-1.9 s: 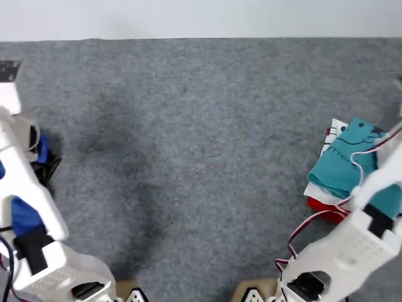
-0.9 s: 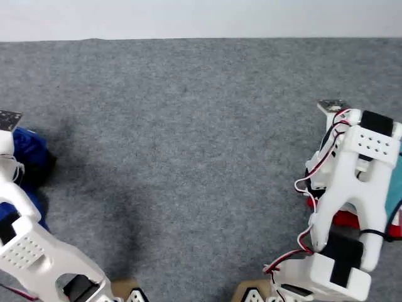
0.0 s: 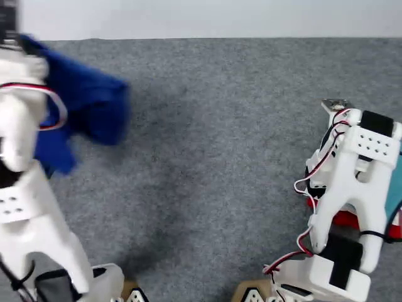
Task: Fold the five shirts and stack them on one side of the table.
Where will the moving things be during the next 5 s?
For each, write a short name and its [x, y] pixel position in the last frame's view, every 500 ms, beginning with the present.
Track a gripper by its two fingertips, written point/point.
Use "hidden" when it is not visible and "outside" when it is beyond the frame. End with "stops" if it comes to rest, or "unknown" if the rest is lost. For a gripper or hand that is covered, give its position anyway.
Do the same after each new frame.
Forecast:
blue printed T-shirt: [70, 107] [121, 141] [140, 154] [137, 154] [135, 154] [133, 150] [141, 135] [99, 138] [92, 146] [93, 155] [94, 164]
left gripper: [26, 53]/[21, 55] [95, 120]/[87, 119] [137, 160]/[126, 157] [160, 185]/[147, 176] [183, 209]/[168, 196] [176, 169]/[171, 166] [139, 91]/[134, 88] [40, 86]/[34, 85] [18, 112]/[12, 112] [15, 146]/[10, 146] [13, 179]/[8, 180]
right gripper: [315, 197]/[325, 200] [313, 203]/[323, 206] [312, 205]/[322, 208] [312, 205]/[322, 208] [312, 205]/[322, 208] [312, 205]/[322, 208] [312, 205]/[322, 208] [277, 197]/[288, 195] [233, 194]/[244, 188] [186, 193]/[197, 184] [139, 192]/[151, 179]

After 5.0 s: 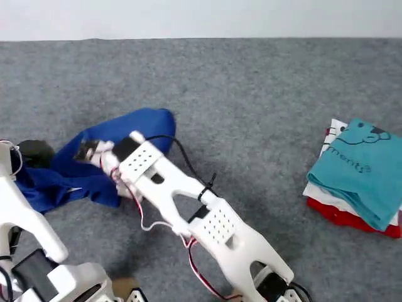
blue printed T-shirt: [94, 164] [92, 164] [91, 164] [91, 164] [92, 163] [92, 162] [90, 155] [96, 141] [137, 104] [157, 89] [157, 104]
left gripper: [13, 179]/[8, 180] [10, 176]/[5, 177] [10, 176]/[5, 177] [11, 176]/[6, 177] [11, 176]/[6, 177] [13, 179]/[8, 180] [16, 157]/[11, 159] [20, 122]/[15, 123] [28, 55]/[22, 55] [36, 22]/[30, 22] [28, 35]/[23, 36]
right gripper: [139, 192]/[151, 179] [145, 160]/[150, 155] [150, 159]/[154, 154] [156, 163]/[164, 154] [146, 183]/[157, 171] [140, 179]/[146, 174] [163, 139]/[168, 135] [200, 96]/[205, 92] [264, 70]/[269, 66] [292, 60]/[297, 55] [305, 66]/[311, 62]

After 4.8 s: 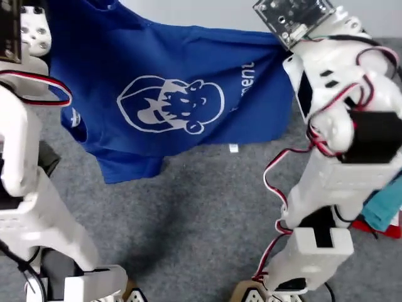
blue printed T-shirt: [160, 88] [152, 127] [157, 158] [165, 153] [171, 141] [170, 138] [172, 147] [173, 169] [177, 179] stops
left gripper: [41, 16]/[35, 16] [9, 63]/[6, 66] [71, 62]/[66, 61] [93, 58]/[88, 56] [96, 55]/[91, 53] [89, 53]/[84, 51] [88, 74]/[84, 70] [91, 118]/[88, 114] [99, 184]/[97, 180] [103, 213]/[96, 204] [105, 222]/[93, 209]
right gripper: [294, 60]/[299, 55] [321, 75]/[328, 71] [279, 100]/[284, 97] [265, 92]/[270, 89] [264, 78]/[269, 75] [264, 76]/[269, 73] [264, 86]/[269, 83] [269, 120]/[273, 117] [273, 152]/[276, 148] [272, 164]/[279, 156] [273, 163]/[282, 152]

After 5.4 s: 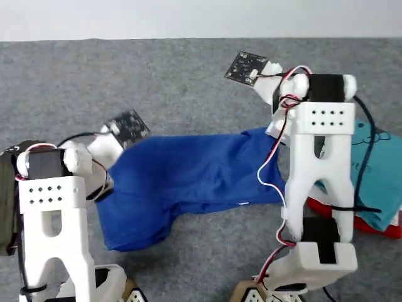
left gripper: [100, 200]/[88, 187] [108, 179]/[91, 171] [105, 177]/[90, 170] [102, 176]/[89, 169] [99, 174]/[88, 168] [116, 220]/[109, 215] [108, 224]/[102, 219] outside outside outside outside
right gripper: [278, 142]/[289, 131] [252, 135]/[269, 126] [255, 135]/[267, 127] [257, 134]/[265, 129] [259, 133]/[264, 130] [256, 194]/[261, 191] [266, 191]/[271, 187] [236, 193]/[242, 188] [185, 205]/[190, 196] [152, 239]/[155, 223] [143, 242]/[144, 236]

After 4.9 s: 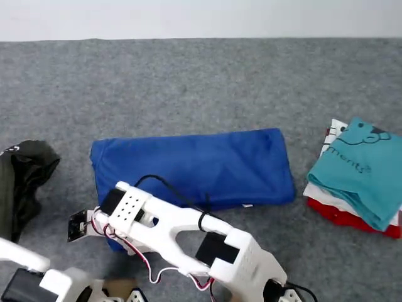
blue printed T-shirt: [182, 180] [185, 178] [191, 174] [195, 172] [195, 172] [199, 169] [197, 171] stops
right gripper: [143, 247]/[145, 239] [143, 221]/[145, 216] [148, 190]/[150, 185] [162, 173]/[168, 160] [139, 174]/[143, 164] [159, 166]/[161, 161] [152, 166]/[156, 159] [146, 167]/[151, 156] [139, 167]/[146, 154] [151, 172]/[156, 162] [163, 176]/[166, 170]

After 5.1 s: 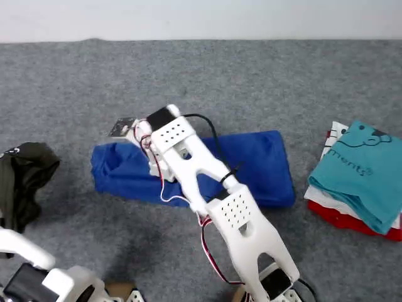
blue printed T-shirt: [195, 172] [195, 172] [195, 172] [195, 172] [195, 172] [195, 172] [195, 172] [195, 172] [188, 173] [179, 173] [170, 174]
left gripper: outside outside outside outside [18, 208]/[11, 210] [41, 201]/[32, 202] [45, 200]/[36, 200] stops
right gripper: [165, 177]/[168, 171] [145, 178]/[149, 171] [133, 186]/[137, 179] [183, 166]/[190, 160] [222, 155]/[233, 150] [245, 157]/[263, 155] [255, 166]/[281, 167] [261, 169]/[278, 169] [235, 168]/[247, 167] [201, 167]/[210, 165] [167, 167]/[173, 163]

